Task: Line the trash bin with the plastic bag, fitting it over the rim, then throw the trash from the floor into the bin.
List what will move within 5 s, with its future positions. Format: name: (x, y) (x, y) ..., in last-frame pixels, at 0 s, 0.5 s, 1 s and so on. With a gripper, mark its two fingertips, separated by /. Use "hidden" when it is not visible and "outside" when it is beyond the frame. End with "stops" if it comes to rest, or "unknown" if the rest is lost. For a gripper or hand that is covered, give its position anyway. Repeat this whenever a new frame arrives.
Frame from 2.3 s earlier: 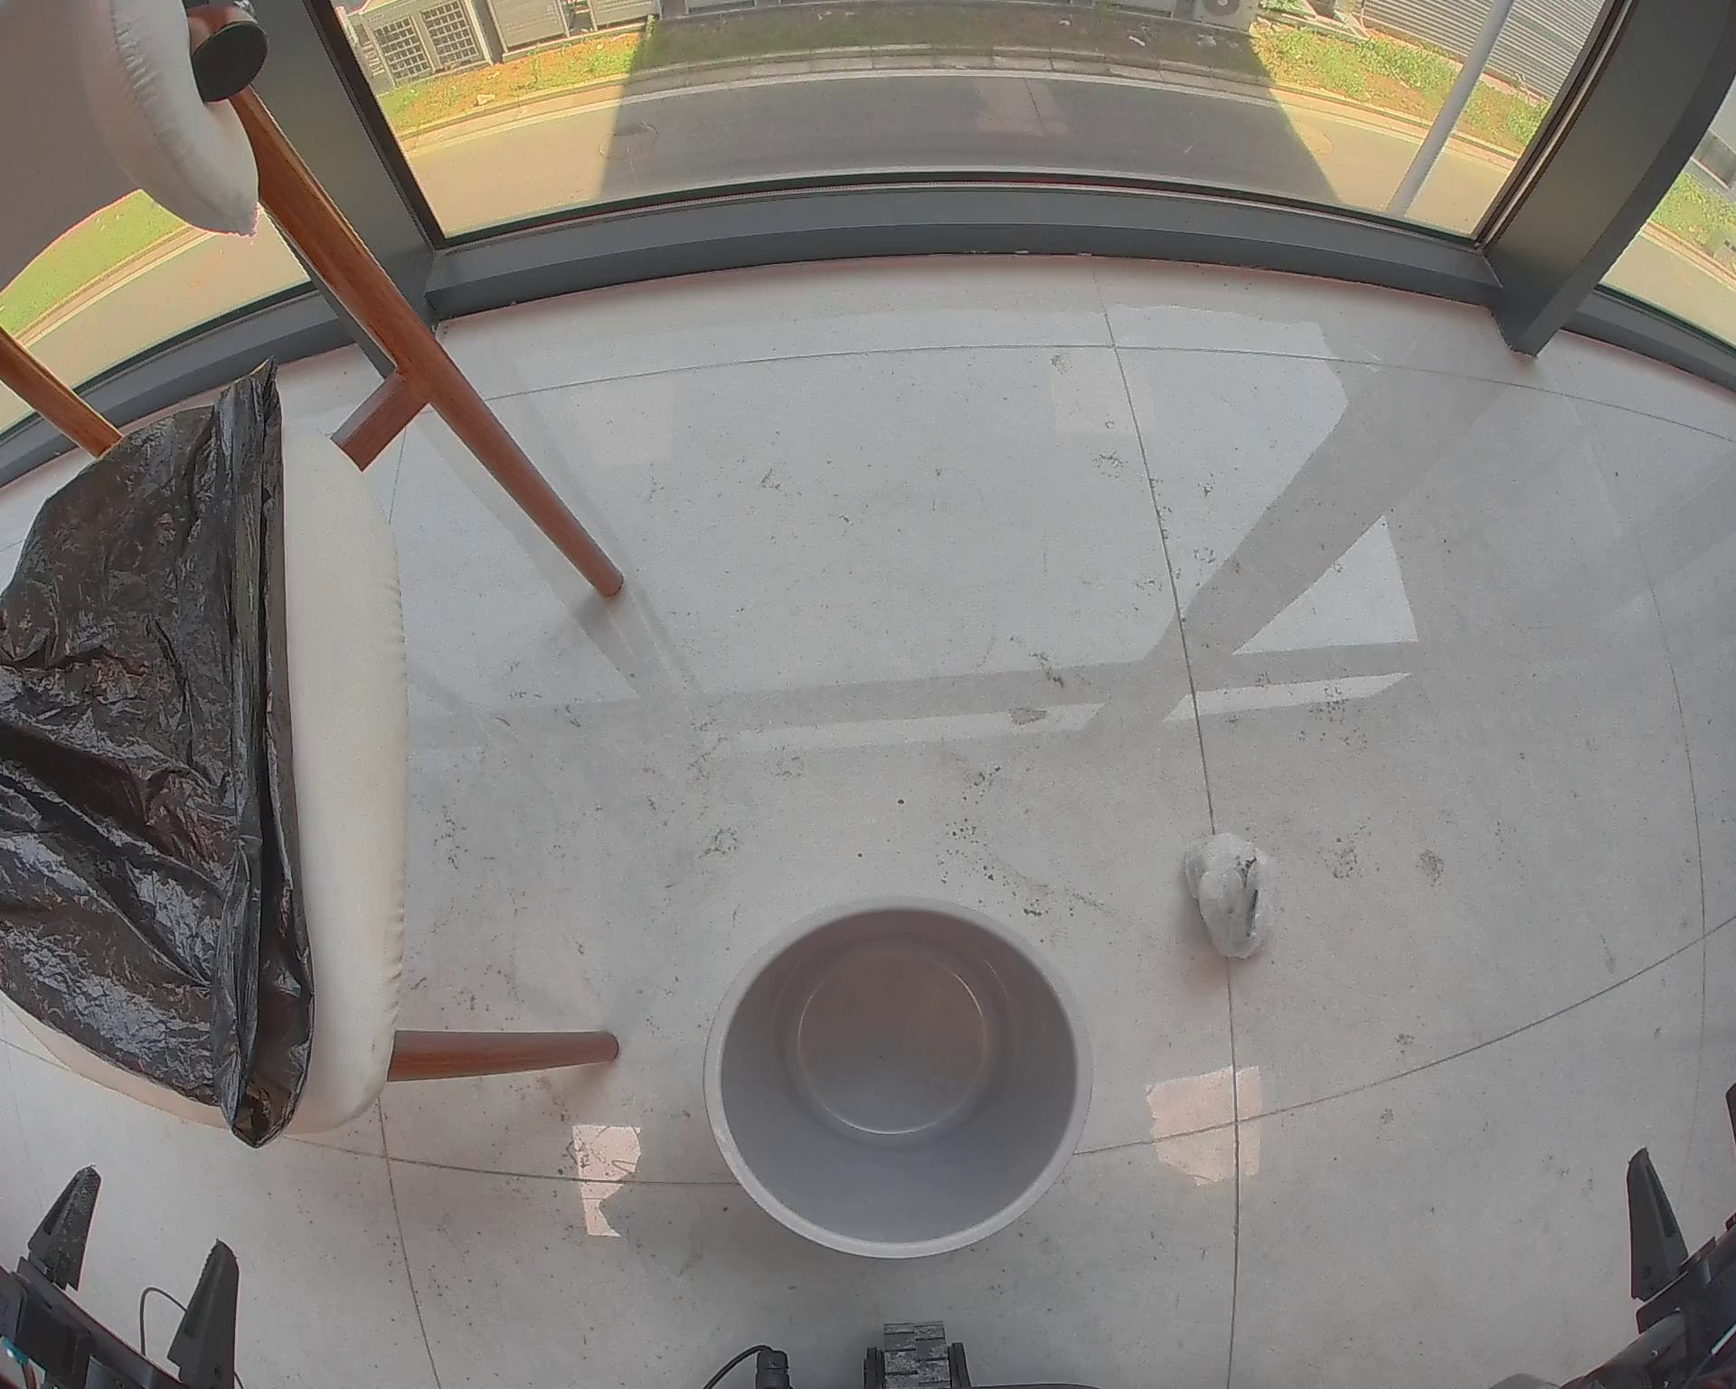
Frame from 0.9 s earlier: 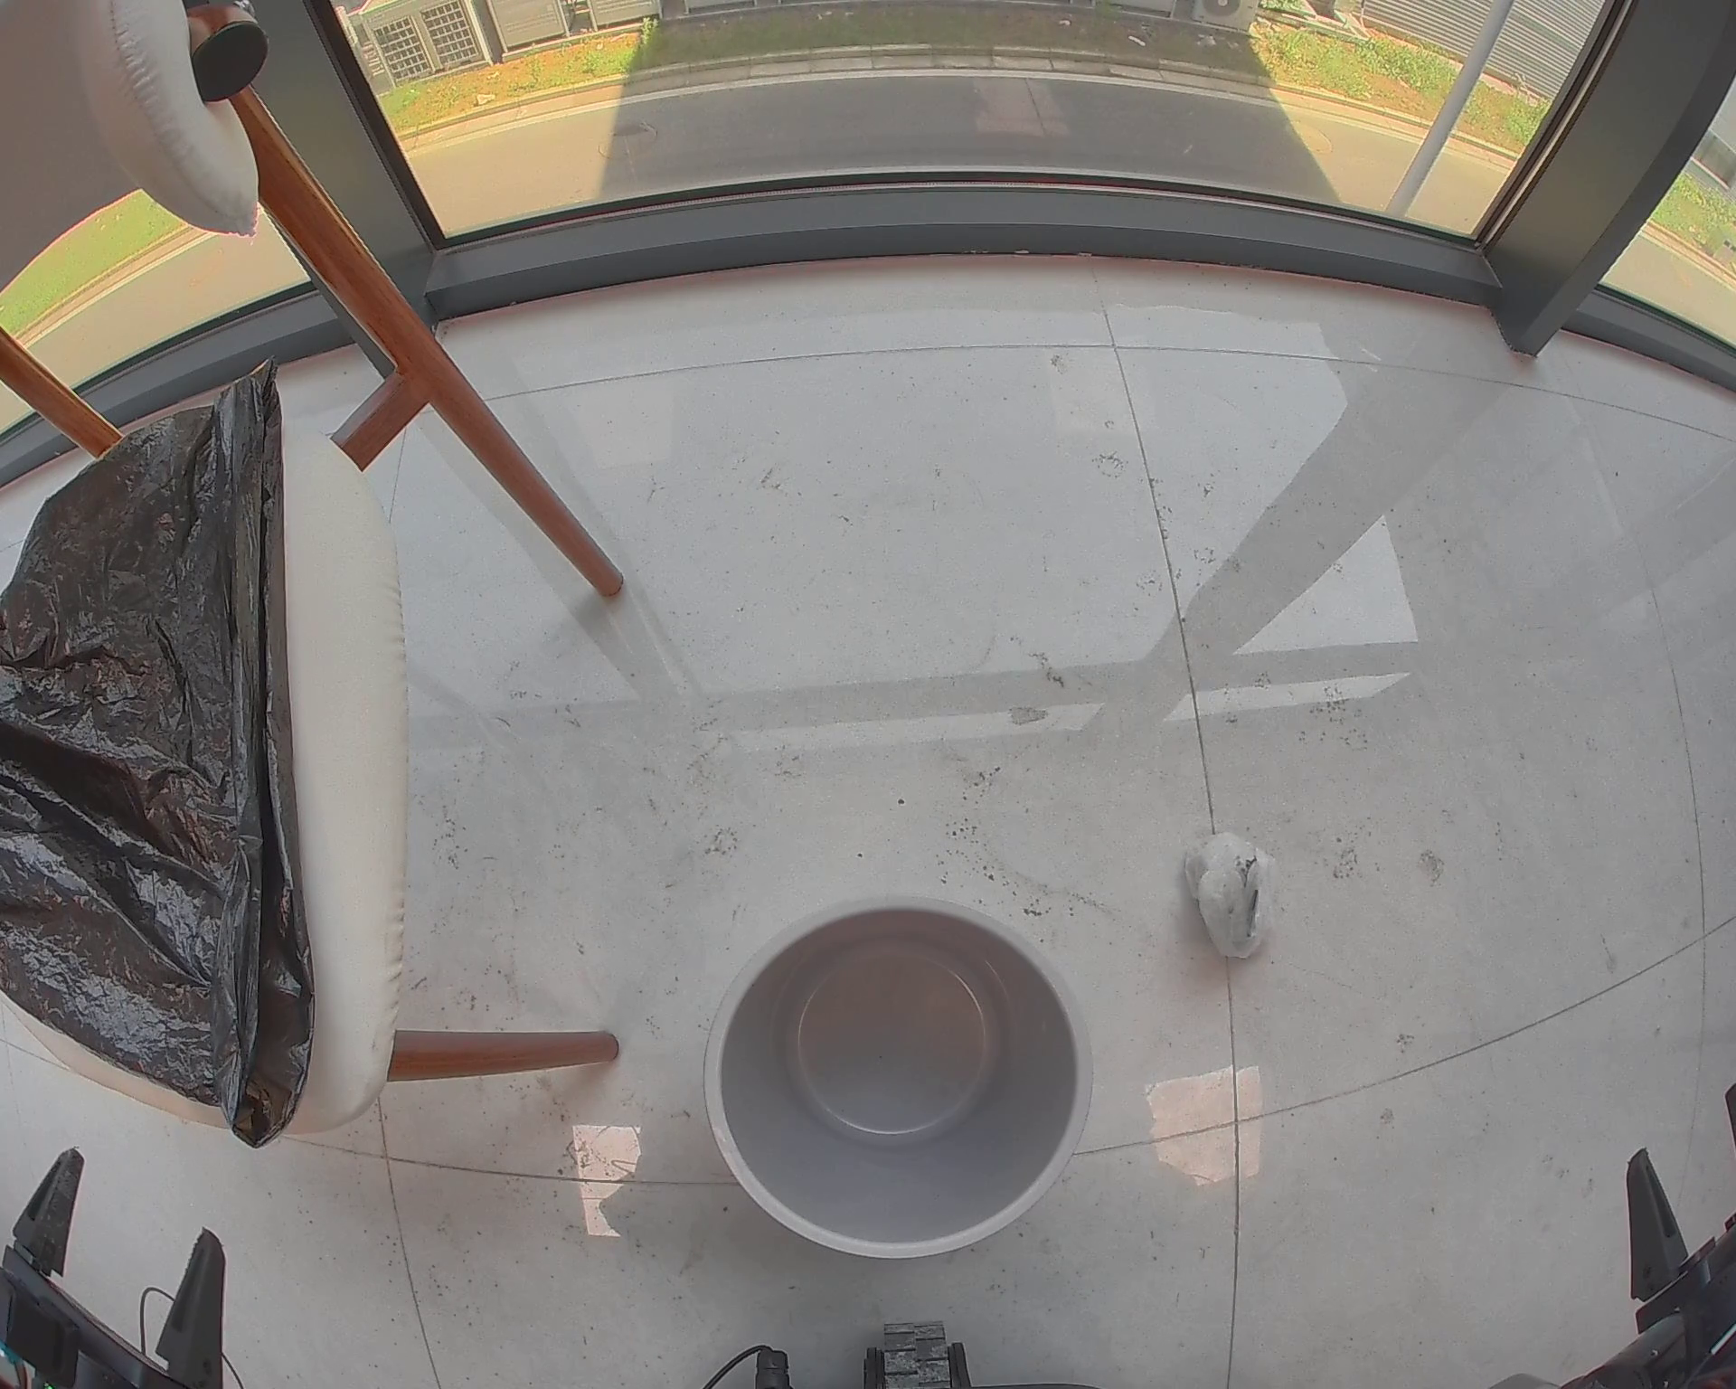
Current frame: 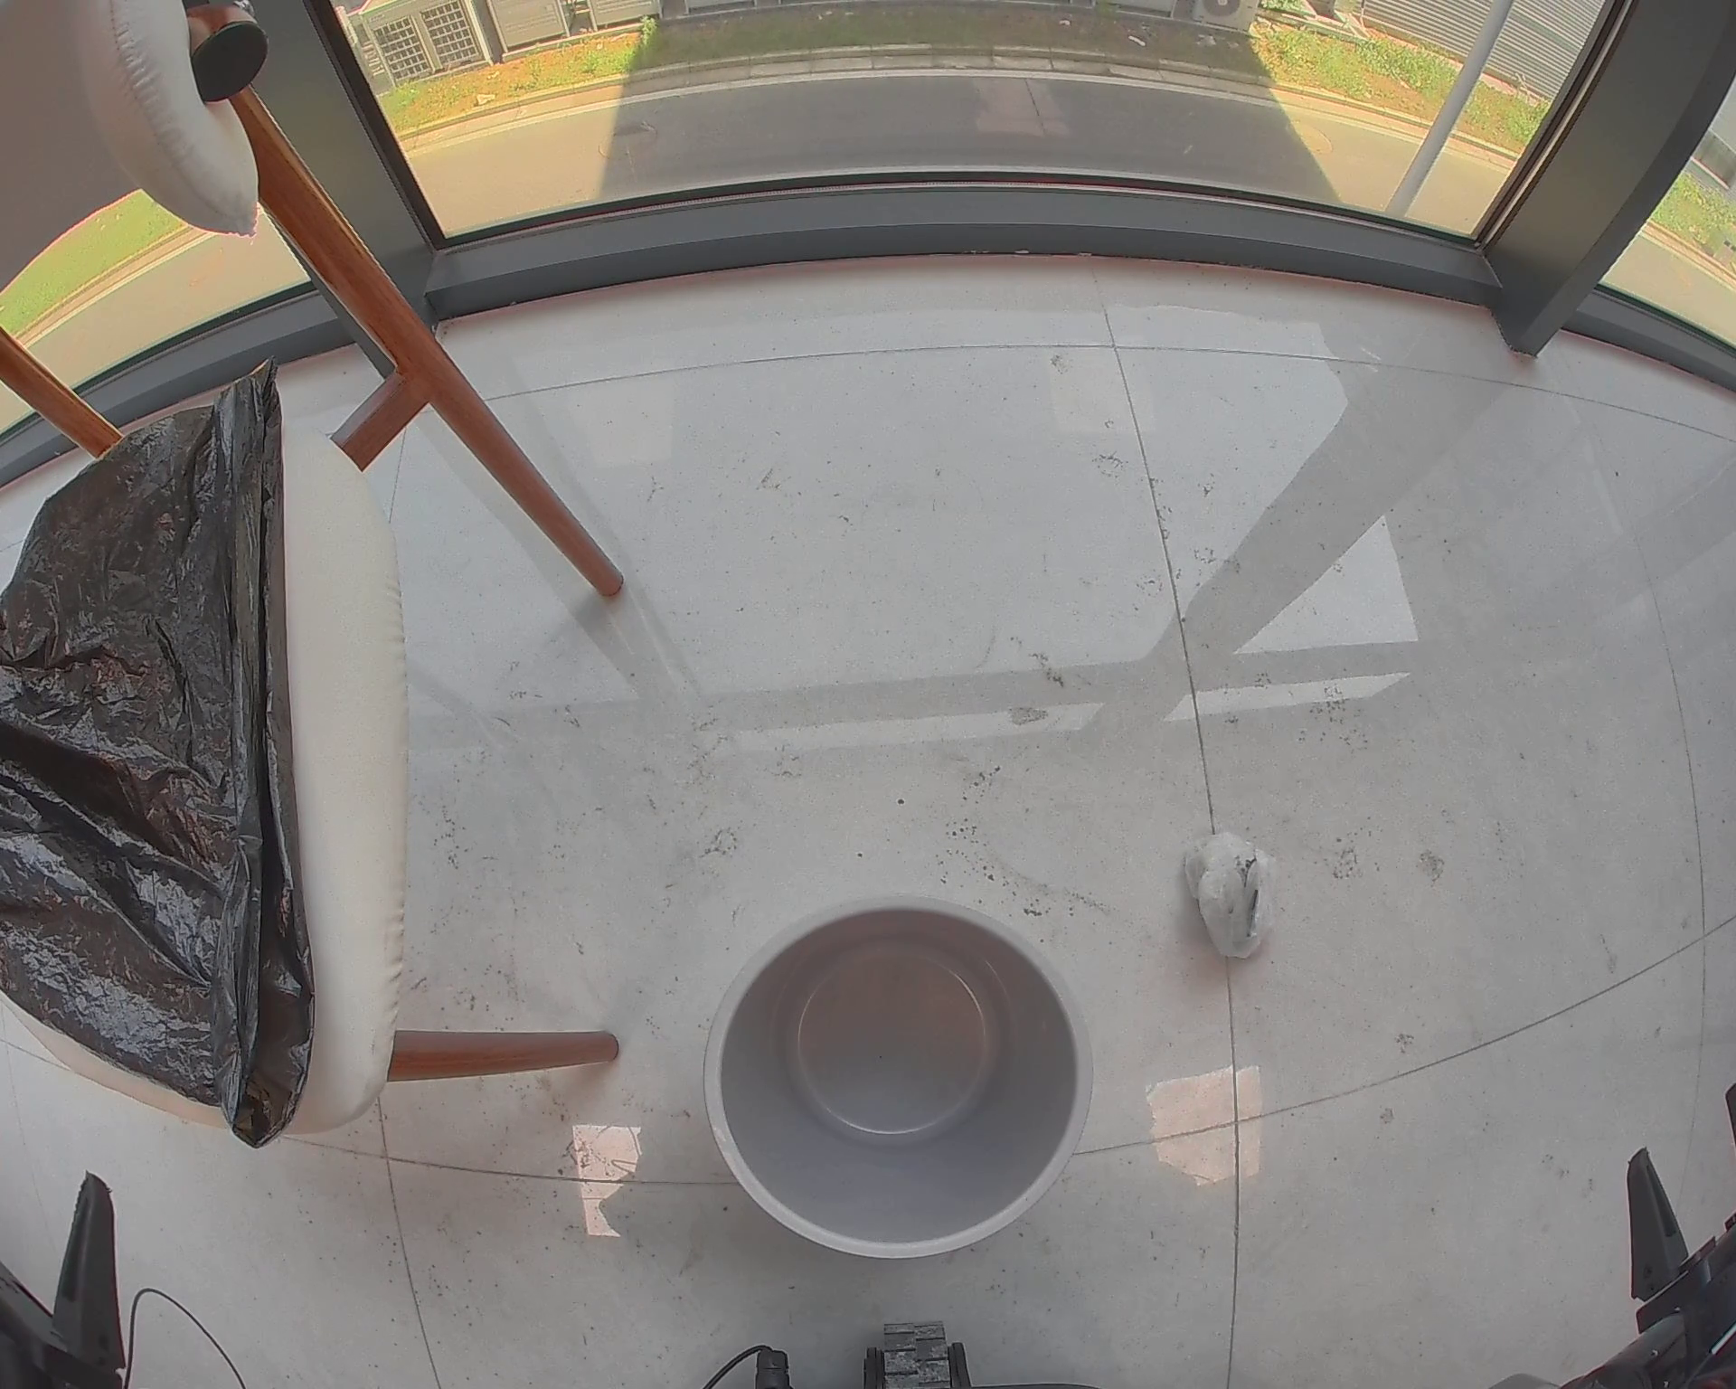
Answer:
black plastic bag: (149, 760) (149, 760) (149, 760) (149, 760) (149, 760) (149, 760) (149, 760) (151, 760) (160, 761) (191, 791) (233, 836)
robot's left gripper: outside/(93, 1172) outside (7, 786)/(89, 830) (80, 704)/(182, 720) (127, 628)/(253, 612) (184, 611)/(316, 581) (202, 619)/(333, 583) (209, 625)/(337, 590) (268, 620)/(277, 617) (298, 631)/(306, 629) (367, 664)/(372, 657)

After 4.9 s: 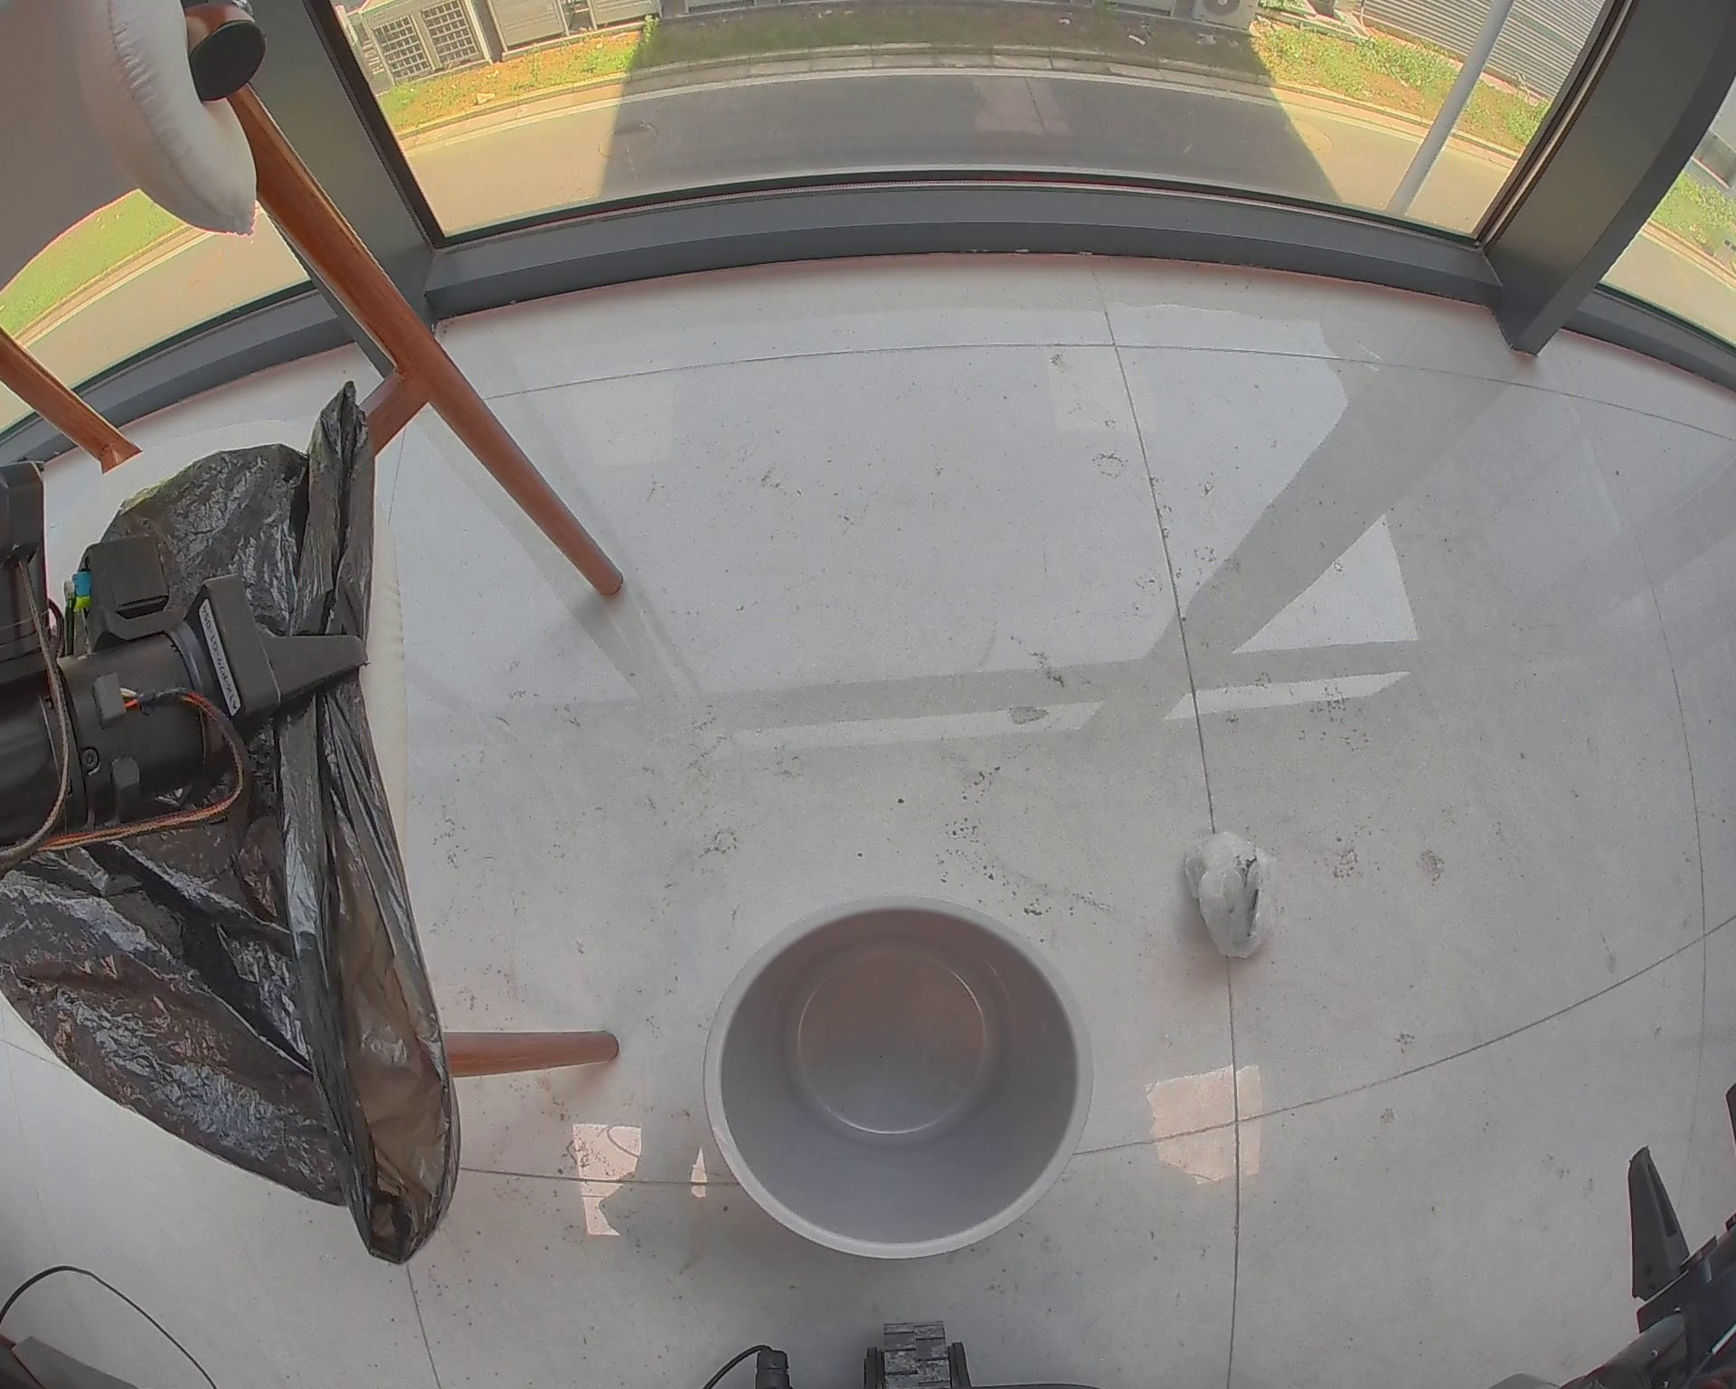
black plastic bag: (222, 819) (238, 901) (232, 878) (241, 776) (255, 661) (405, 694) (650, 845) (884, 956) (1067, 1057) (1045, 1101) (1012, 1126)
robot's left gripper: (353, 658)/(358, 653) (381, 701)/(382, 692) (315, 783)/(308, 771) (125, 912)/(104, 900) outside outside (330, 1164)/(255, 1137) outside (1003, 1332)/(1003, 1338) (1061, 1289)/(1065, 1291) (1078, 1272)/(1082, 1273)

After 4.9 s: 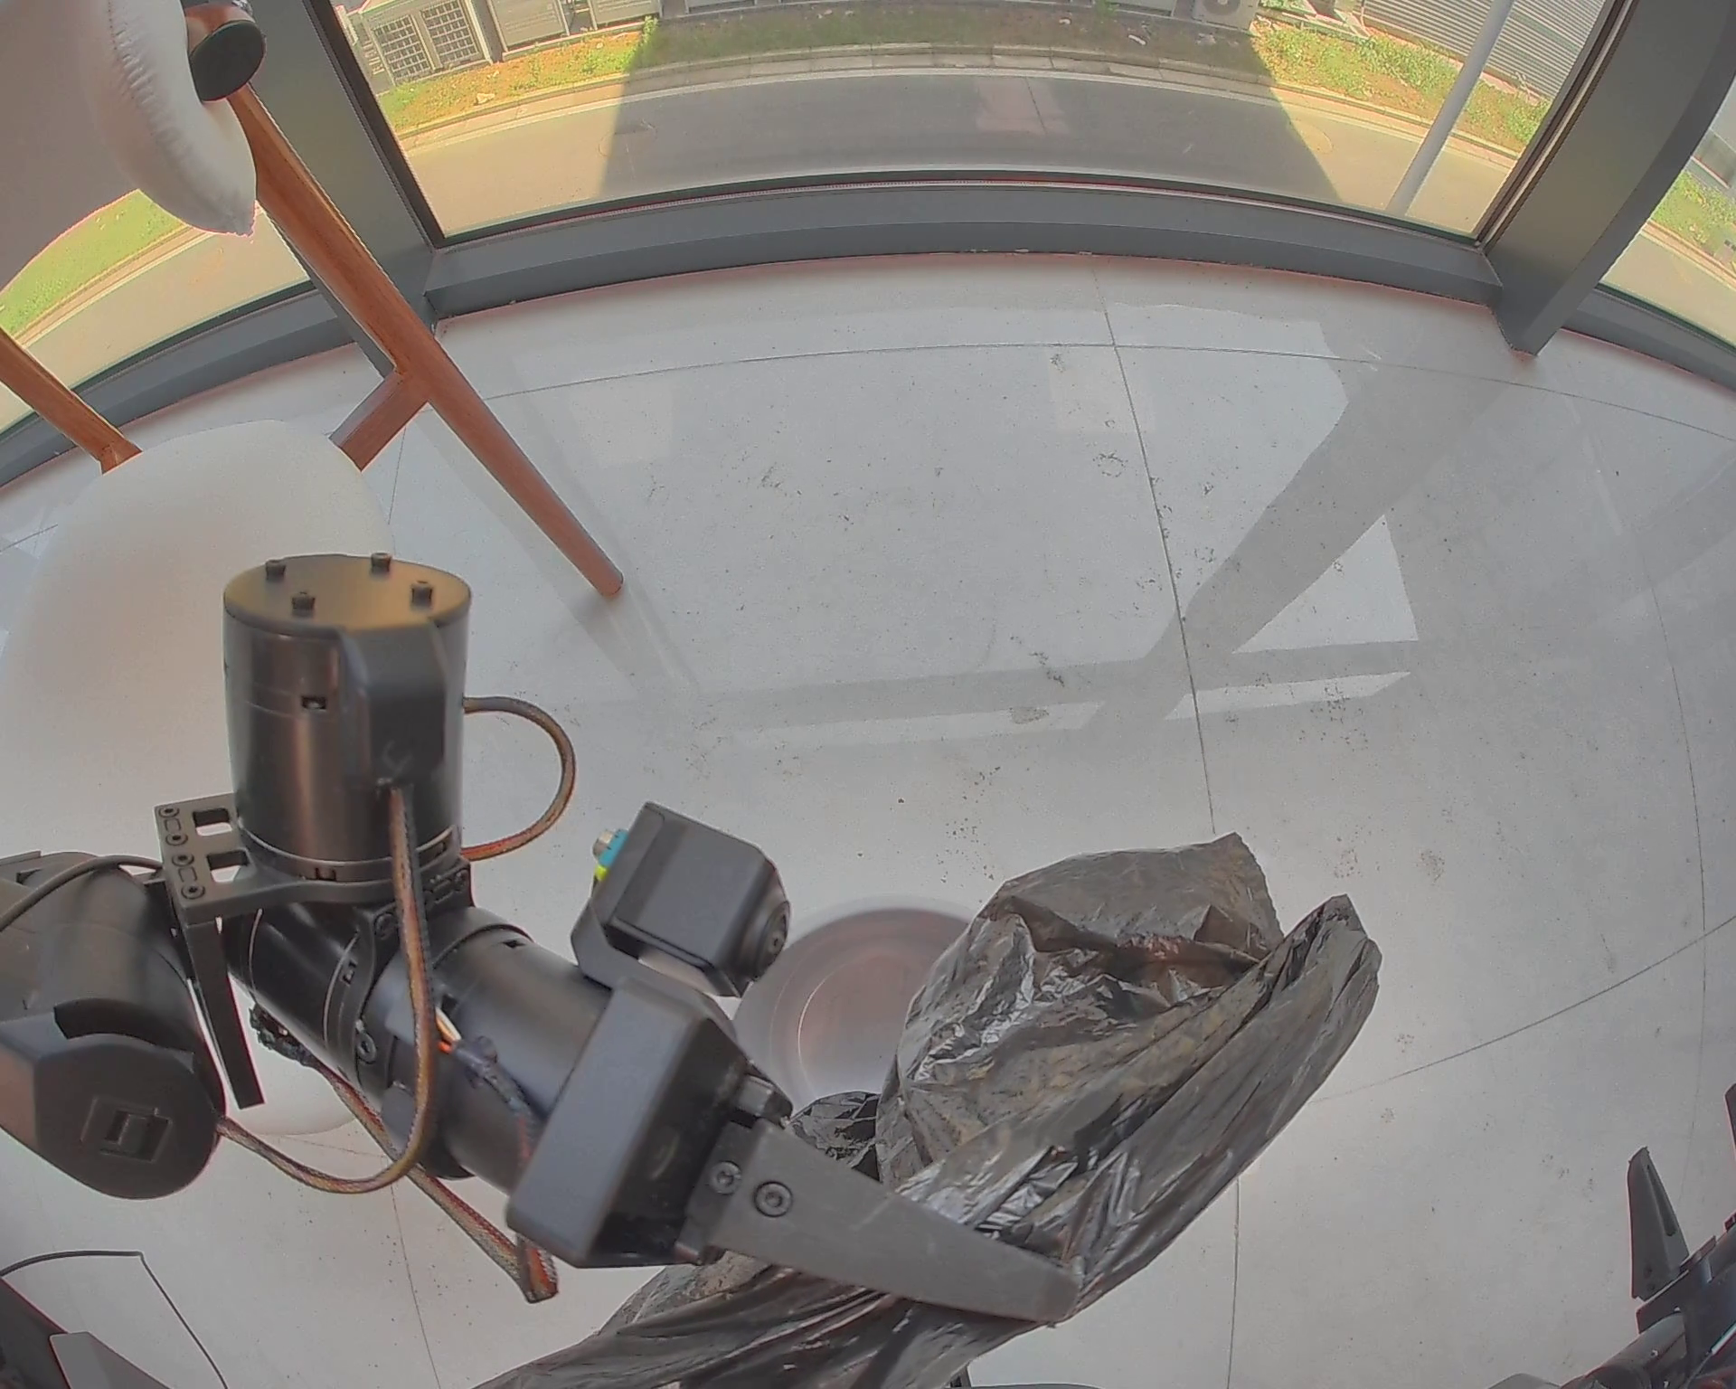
black plastic bag: (1025, 1126) (961, 1114) (920, 1099) (897, 1083) (882, 1063) (899, 1069) (917, 1074) (920, 1072) (920, 1072) (911, 1081) (903, 1090)
robot's left gripper: (1073, 1277)/(1078, 1278) (1045, 1196)/(1049, 1195) (1019, 1096)/(1023, 1096) (991, 1106)/(995, 1107) (1000, 1013)/(1006, 1012) (1031, 1008)/(1038, 1006) (1026, 1035)/(1032, 1034) (1029, 1030)/(1035, 1029) (1030, 1028)/(1036, 1027) (1029, 1029)/(1035, 1028) (1018, 1041)/(1024, 1044)
robot's right gripper: (1639, 1159)/(1729, 1099) (1639, 1159)/(1729, 1099) (1639, 1159)/(1729, 1099) (1638, 1160)/(1728, 1100) (1641, 1156)/(1732, 1097) (1691, 1100)/outside (1689, 1011)/(1694, 962) (1497, 1066)/(1519, 1008) (1374, 1105)/(1410, 1045) (1219, 1034)/(1281, 985) (1136, 1014)/(1221, 983)

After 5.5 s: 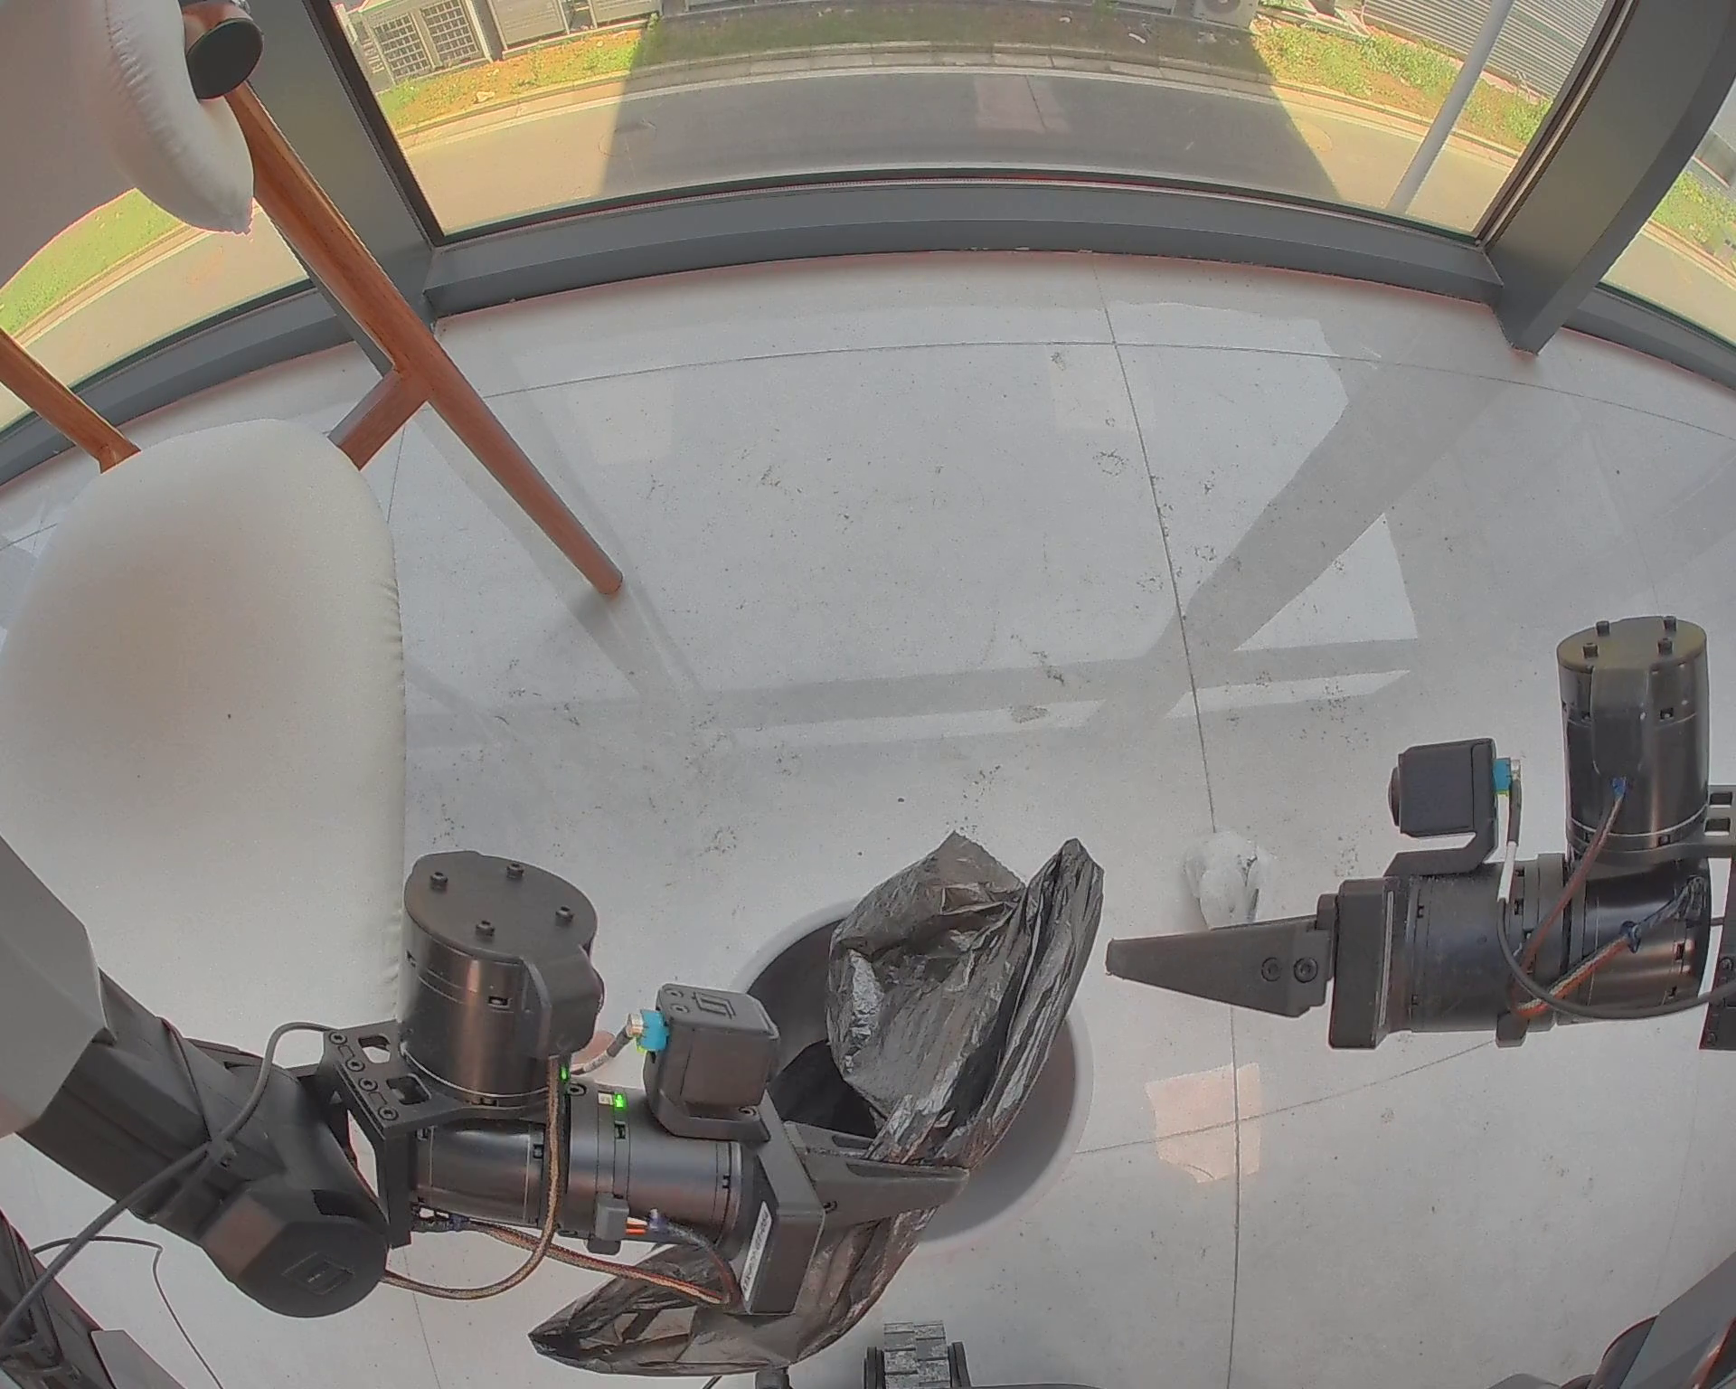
black plastic bag: (895, 1099) (913, 1092) (895, 1121) (891, 1099) (893, 1061) (895, 1028) (897, 1024) (901, 1022) (901, 1011) (914, 1035) (948, 1084)
robot's left gripper: (952, 1164)/(958, 1171) (977, 1143)/(983, 1152) (978, 1150)/(984, 1158) (973, 1133)/(979, 1141) (955, 1113)/(961, 1123) (941, 1079)/(946, 1090) (951, 1061)/(955, 1072) (953, 1059)/(958, 1070) (962, 1040)/(967, 1052) (960, 1037)/(965, 1048) (988, 1065)/(994, 1075)
robot's right gripper: (1115, 970)/(1215, 951) (1044, 1027)/(1167, 1000) (1043, 1063)/(1170, 1034) (1078, 1139)/(1200, 1093) (1079, 994)/(1202, 974) (1061, 974)/(1192, 960) (1040, 953)/(1174, 943) (1047, 964)/(1184, 955) (976, 931)/(1118, 932) (1030, 937)/(1056, 937) (1062, 1040)/(1069, 1039)

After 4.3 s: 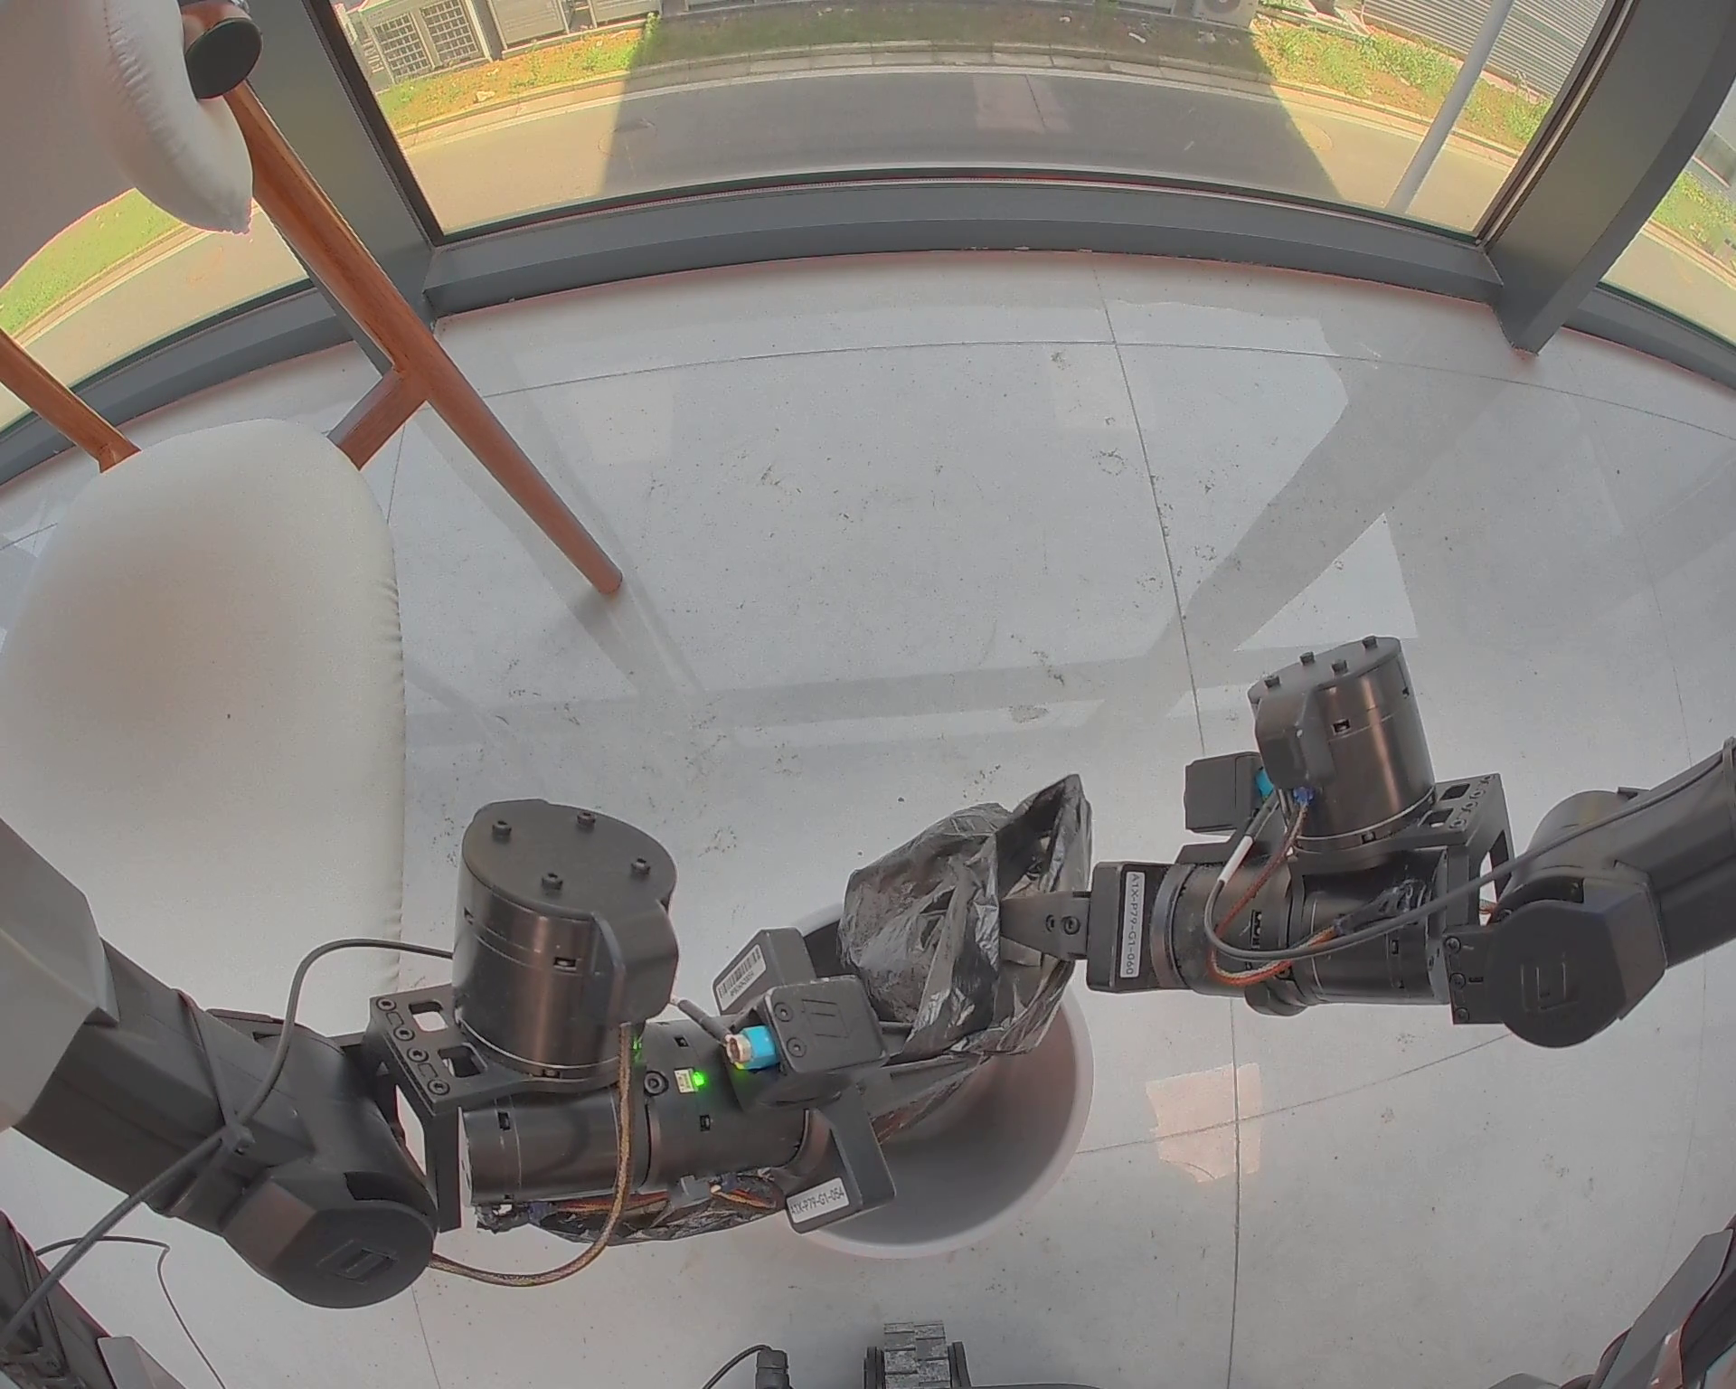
black plastic bag: (901, 1015) (934, 1064) (968, 1114) (992, 1134) (992, 1124) (991, 1117) (996, 1115) (1001, 1113) (978, 1101) (952, 1072) (938, 1055)
robot's left gripper: (960, 1038)/(965, 1049) (953, 1041)/(959, 1052) (1059, 1143)/(1065, 1152) (1089, 1269)/(1096, 1280) (1023, 1179)/(1142, 1315) (975, 1173)/(1094, 1301) (978, 1125)/(1098, 1235) (1007, 1149)/(1012, 1154) (928, 968)/(935, 972) (831, 868)/(837, 871) (823, 864)/(830, 868)
robot's right gripper: (991, 926)/(1114, 928) (1030, 970)/(1036, 970) (1137, 1077)/(1143, 1077) (1180, 1066)/(1186, 1065) (1174, 1045)/(1180, 1044) (1174, 1029)/(1180, 1028) (1182, 1020)/(1188, 1019) (1187, 1015)/(1193, 1014) (1164, 1022)/(1169, 1021) (1127, 975)/(1133, 974) (1067, 922)/(1151, 902)

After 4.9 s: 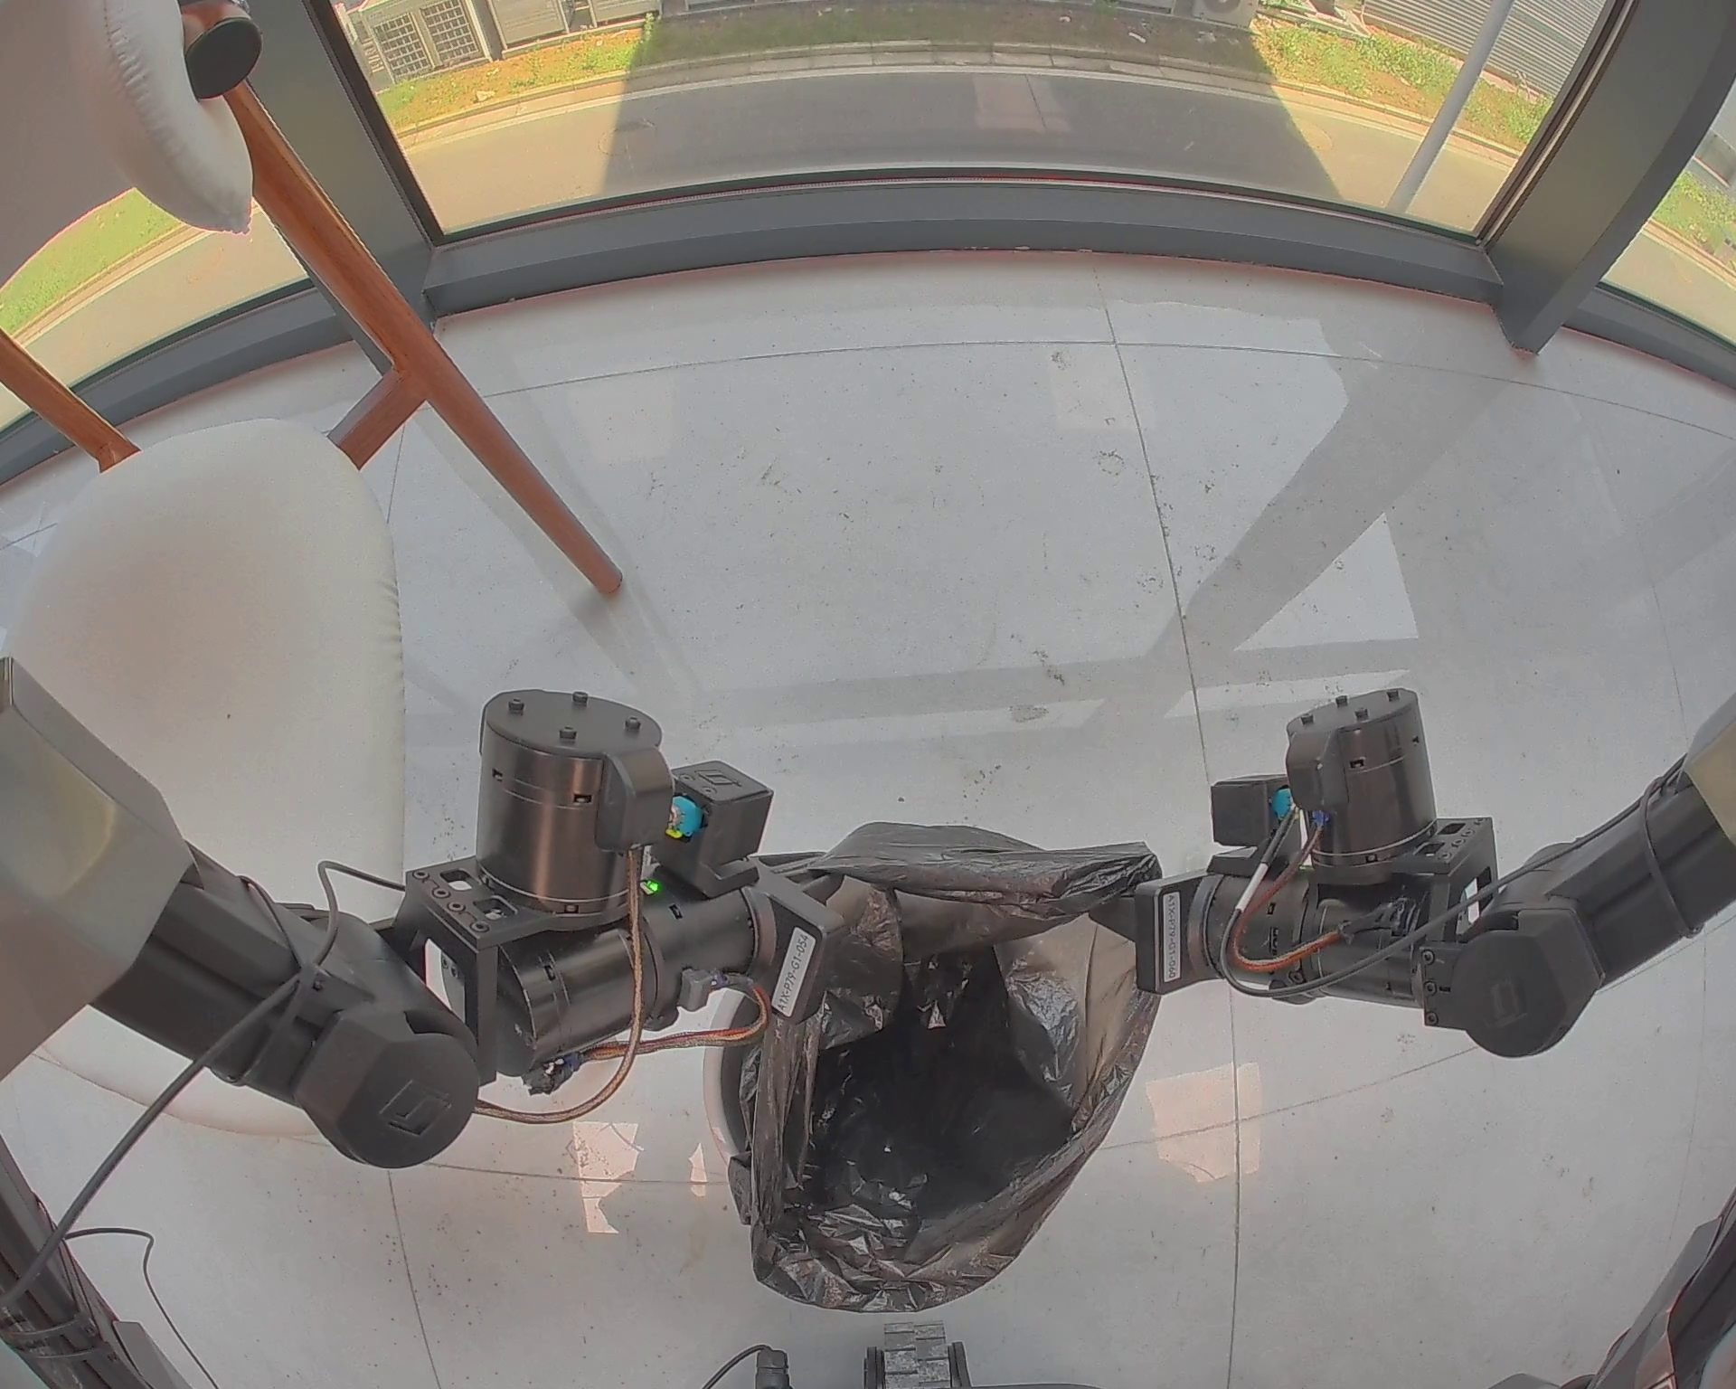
black plastic bag: (938, 1053) (938, 1066) (942, 1071) (946, 1075) (949, 1080) (927, 1064) (918, 1064) (921, 1065) (921, 1011) (916, 897) (906, 787)
robot's left gripper: (824, 864)/(830, 868) (820, 873)/(827, 877) (824, 880)/(831, 884) (819, 885)/(826, 889) (819, 888)/(826, 891) (807, 888)/(814, 891) (699, 840)/(782, 888) (655, 872)/(795, 965) (622, 875)/(772, 972) (621, 866)/(773, 960) (609, 888)/(765, 950)
robot's right gripper: (1096, 913)/(1129, 906) (1087, 1022)/(1200, 965) (1075, 1052)/(1184, 992) (1124, 1048)/(1130, 1045) (1182, 1082)/(1188, 1079) (1121, 1051)/(1231, 998) (1166, 967)/(1278, 917) (1186, 974)/(1296, 922) (1200, 989)/(1309, 934) stops

